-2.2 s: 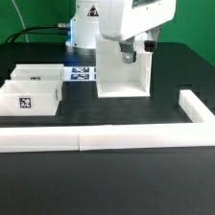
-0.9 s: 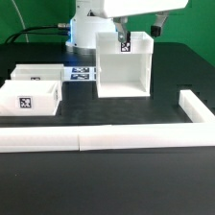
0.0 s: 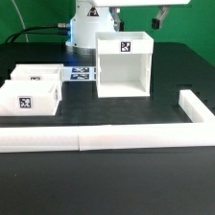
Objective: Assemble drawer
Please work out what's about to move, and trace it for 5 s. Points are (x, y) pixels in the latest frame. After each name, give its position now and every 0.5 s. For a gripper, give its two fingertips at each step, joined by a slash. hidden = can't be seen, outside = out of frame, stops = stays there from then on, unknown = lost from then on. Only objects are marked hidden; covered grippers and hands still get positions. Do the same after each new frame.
white drawer housing: (125, 64) (125, 64) (125, 64) (125, 64) (125, 64) (126, 66) (128, 74) (131, 87) (137, 88) (135, 87) (139, 85)
gripper: (123, 30)/(153, 28) (123, 31)/(154, 28) (129, 37)/(159, 34) (138, 44)/(157, 43) (146, 43)/(148, 43) (146, 43)/(148, 43) (148, 50)/(150, 50) (157, 63)/(159, 62) (165, 64)/(167, 63) (167, 62)/(169, 62) (172, 65)/(175, 65)

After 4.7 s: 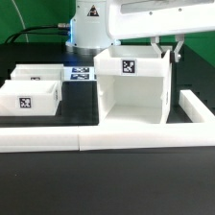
white drawer housing: (133, 86) (143, 84) (153, 83) (160, 82) (165, 84) (171, 89) (174, 91) stops
gripper: (168, 62)/(171, 62) (174, 65)/(176, 65) (179, 64)/(181, 64) (182, 64)/(183, 65) (183, 69)/(184, 69) (193, 78)/(194, 78) (194, 79)/(196, 80) (190, 75)/(204, 82) (179, 63)/(207, 68) (174, 57)/(208, 58) (155, 46)/(197, 43)

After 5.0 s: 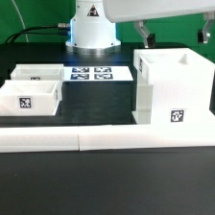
gripper: (155, 46)/(197, 43) (142, 44)/(184, 37) (83, 41)/(122, 35) (85, 41)/(124, 35) (63, 56)/(99, 55) (57, 68)/(92, 67) (42, 77)/(76, 76) (41, 88)/(74, 87) (41, 98)/(73, 97) (48, 98)/(70, 98) (58, 98)/(60, 98)

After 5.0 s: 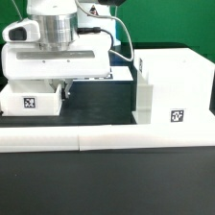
white drawer with knob: (32, 98) (42, 96) (51, 93) (61, 94) (74, 100) (84, 102) (90, 102) (91, 102) (99, 105) (107, 107) (112, 109)
gripper: (58, 98)/(60, 98) (65, 96)/(67, 96) (82, 90)/(84, 90) (82, 93)/(84, 93) (85, 93)/(87, 93) (85, 95)/(86, 94) (81, 96)/(81, 95) (80, 96)/(80, 95) (87, 99)/(87, 98) (95, 103)/(95, 102) (96, 104)/(96, 103)

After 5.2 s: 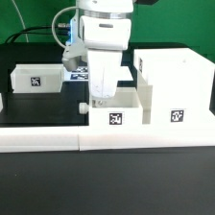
white drawer with knob: (114, 110) (118, 110) (120, 109) (120, 110) (120, 110) (120, 110) (120, 110) (119, 110) (118, 110) (117, 111) (116, 110)
gripper: (99, 104)/(99, 103) (102, 104)/(102, 104) (103, 106)/(103, 105) (103, 106)/(103, 105) (103, 106)/(103, 105) (103, 103)/(103, 102) (103, 103)/(103, 102) (102, 104)/(102, 103) (103, 105)/(102, 104) stops

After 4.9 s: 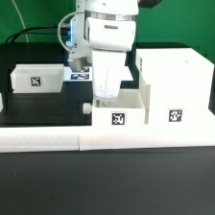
white drawer with knob: (116, 111) (117, 110) (117, 110) (120, 109) (123, 110) (125, 111) (128, 111) (132, 110) (134, 110) (133, 112) (133, 112)
gripper: (103, 106)/(103, 105) (104, 105)/(104, 104) (104, 106)/(104, 105) (107, 104)/(107, 104) (110, 104)/(110, 103) (111, 104)/(111, 104) (112, 105)/(112, 104) (115, 105)/(114, 104) (114, 105)/(113, 102) (114, 100)/(111, 86) (93, 88)/(89, 74)

